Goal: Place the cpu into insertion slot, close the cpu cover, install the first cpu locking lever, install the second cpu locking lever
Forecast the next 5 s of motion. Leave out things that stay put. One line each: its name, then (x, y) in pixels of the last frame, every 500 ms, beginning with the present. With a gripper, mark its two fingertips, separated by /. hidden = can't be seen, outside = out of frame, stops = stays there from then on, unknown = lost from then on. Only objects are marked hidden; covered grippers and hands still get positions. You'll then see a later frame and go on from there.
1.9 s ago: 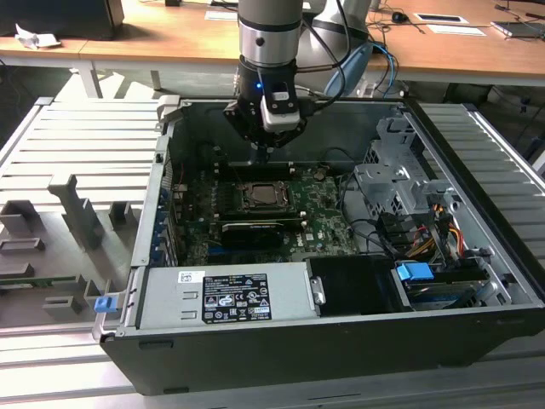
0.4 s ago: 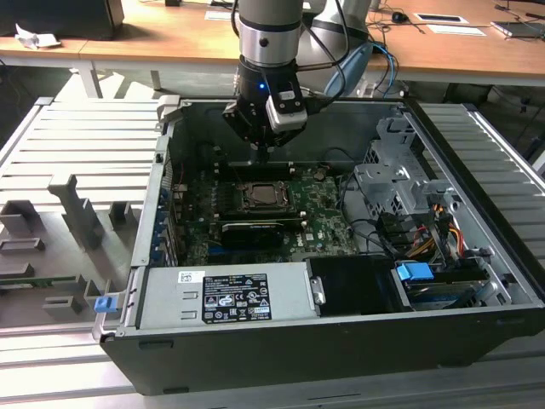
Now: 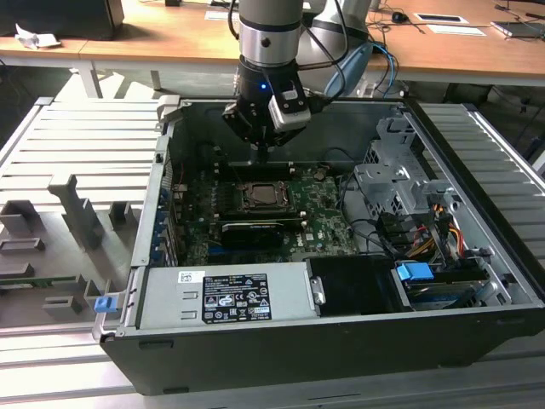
gripper: (262, 164)/(262, 164) (262, 164)/(262, 164) (261, 164)/(261, 164) (258, 164)/(258, 164) (253, 164)/(253, 164) (243, 165)/(243, 165) (232, 167)/(231, 167) (223, 171)/(223, 171) (219, 171)/(219, 171) (219, 166)/(219, 166) (220, 166)/(220, 166)

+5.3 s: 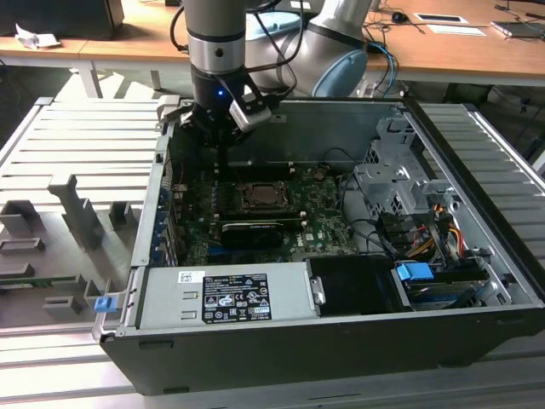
metal cpu locking lever: (237, 176) (240, 174) (244, 172) (253, 174) (259, 176) (259, 176) (259, 176) stops
gripper: (222, 166)/(222, 166) (226, 166)/(226, 166) (237, 169)/(237, 169) (253, 171)/(253, 171) (257, 170)/(257, 170) (261, 170)/(261, 170) (262, 172)/(262, 172) (263, 172)/(263, 172) (264, 173)/(264, 173) (268, 175)/(267, 175) (270, 177)/(270, 177)

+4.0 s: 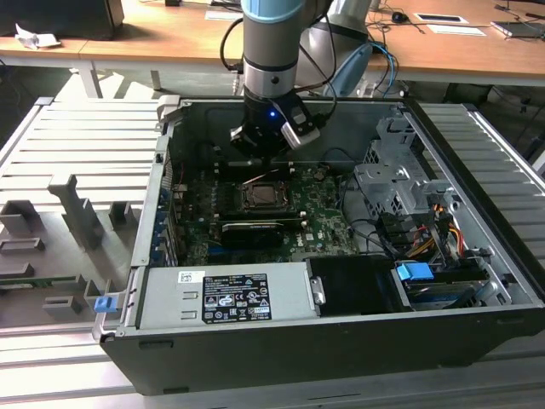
gripper: (264, 173)/(264, 173) (268, 175)/(267, 175) (270, 177)/(270, 177) (270, 179)/(270, 180) (270, 180)/(270, 180) (270, 181)/(270, 181) (270, 182)/(270, 182) (270, 183)/(270, 183) (270, 181)/(270, 181) stops

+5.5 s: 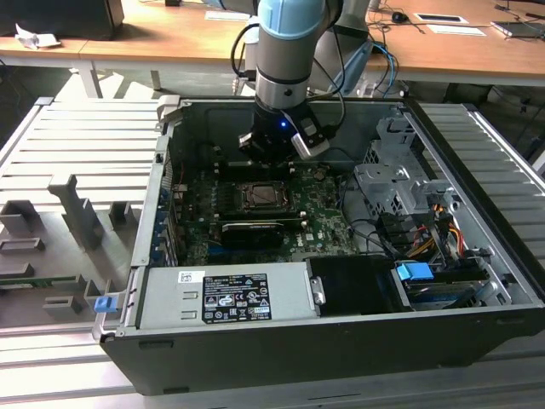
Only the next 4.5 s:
gripper: (271, 178)/(270, 178) (271, 179)/(270, 179) (271, 182)/(271, 182) (272, 172)/(272, 172) (273, 167)/(273, 167) (274, 172)/(273, 172) (275, 189)/(275, 189) (275, 193)/(274, 193) (269, 201)/(269, 201) (259, 203)/(259, 203)

